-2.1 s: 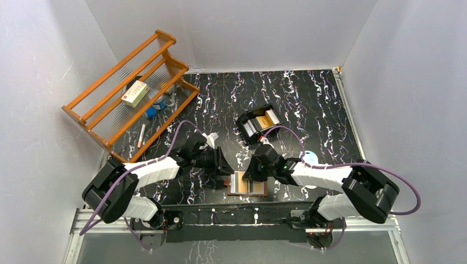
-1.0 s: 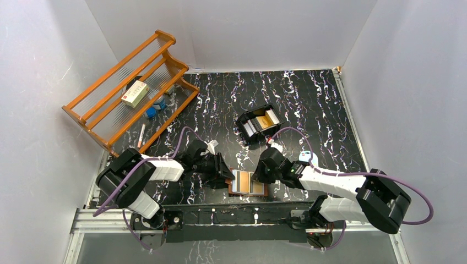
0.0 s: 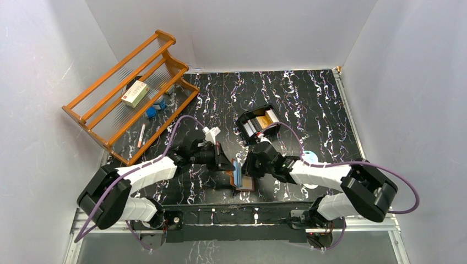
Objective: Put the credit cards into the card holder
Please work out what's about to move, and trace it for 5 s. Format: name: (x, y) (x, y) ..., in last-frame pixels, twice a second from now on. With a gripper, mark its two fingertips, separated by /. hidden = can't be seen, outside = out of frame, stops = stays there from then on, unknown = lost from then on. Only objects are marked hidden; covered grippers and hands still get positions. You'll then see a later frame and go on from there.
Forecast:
robot's left gripper: (235, 169)/(235, 169) (232, 167)/(232, 167) (232, 172)/(232, 172) (229, 175)/(229, 175) (227, 179)/(228, 179) (227, 180)/(228, 180) (228, 179)/(229, 179) (228, 179)/(229, 179) (228, 180)/(229, 180) (223, 182)/(226, 181) (222, 182)/(222, 182)
robot's right gripper: (239, 173)/(242, 173) (245, 167)/(250, 168) (252, 145)/(262, 144) (266, 119)/(278, 116) (265, 116)/(274, 112) (268, 118)/(276, 114) (272, 118)/(277, 115) (273, 116)/(276, 114) (272, 113)/(272, 113) (267, 112)/(267, 112) (264, 119)/(264, 119)

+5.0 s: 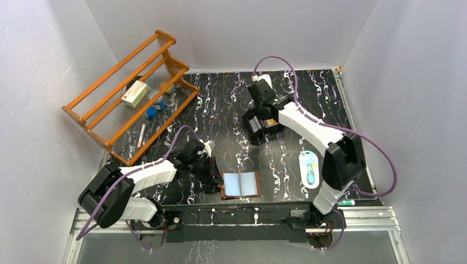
orange credit card: hidden (252, 143) (241, 168) (243, 175) (244, 178) (244, 179) (244, 179) (241, 179) stops
robot's right gripper: (266, 115)/(266, 115) (255, 141)/(255, 141) (245, 166)/(245, 166) (246, 172)/(246, 172) (247, 176)/(247, 176) (248, 177)/(248, 177) (248, 178)/(248, 178) (245, 178)/(245, 178) (243, 179)/(243, 179) (245, 176)/(245, 176) (239, 180)/(240, 180)

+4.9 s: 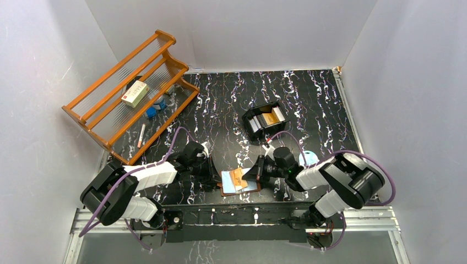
orange credit card: (239, 179) (236, 180) stops
robot's right gripper: (243, 178)/(243, 178) (237, 176)/(242, 178) (235, 175)/(242, 177) (232, 179)/(239, 180) (233, 179)/(240, 180) (230, 180)/(236, 181) (234, 175)/(244, 175) (247, 176)/(259, 179) (245, 177)/(257, 181) (242, 173)/(250, 177) (237, 171)/(246, 175)

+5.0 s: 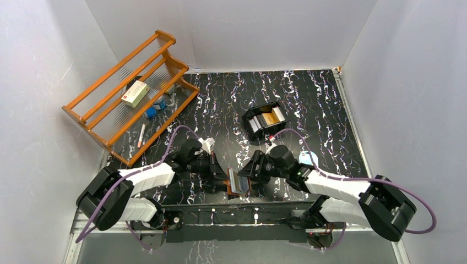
robot's right gripper: (238, 173)/(247, 177) (237, 173)/(248, 175) (239, 176)/(248, 178) (247, 178)/(249, 178) (250, 169)/(252, 169) (251, 171)/(253, 171) (251, 171)/(253, 171) (250, 170)/(252, 170) (248, 171)/(253, 171) (236, 173)/(245, 174) (232, 174)/(242, 175)

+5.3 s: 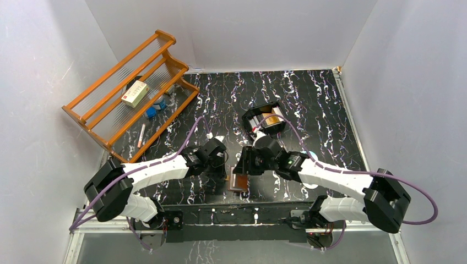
robot's right gripper: (234, 171)/(241, 171) (241, 176)/(242, 176) (239, 178)/(240, 178) (237, 178)/(240, 178) (238, 178)/(241, 178) (233, 177)/(238, 178) (231, 177)/(235, 178) (233, 178)/(233, 178) (233, 175)/(233, 175) stops

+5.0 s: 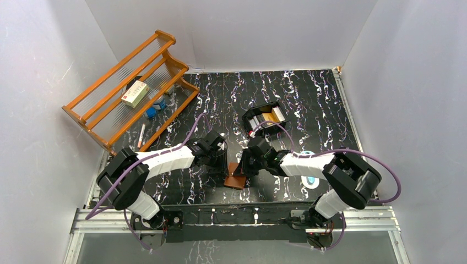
robot's left gripper: (226, 175)/(228, 175) (226, 175)/(229, 174) (228, 171)/(230, 171) (229, 171)/(230, 171) (228, 171)/(230, 171) (228, 171)/(230, 171) (228, 172)/(230, 172) (229, 172)/(230, 172) (230, 172)/(232, 172) (234, 171)/(235, 171) (234, 170)/(236, 170)

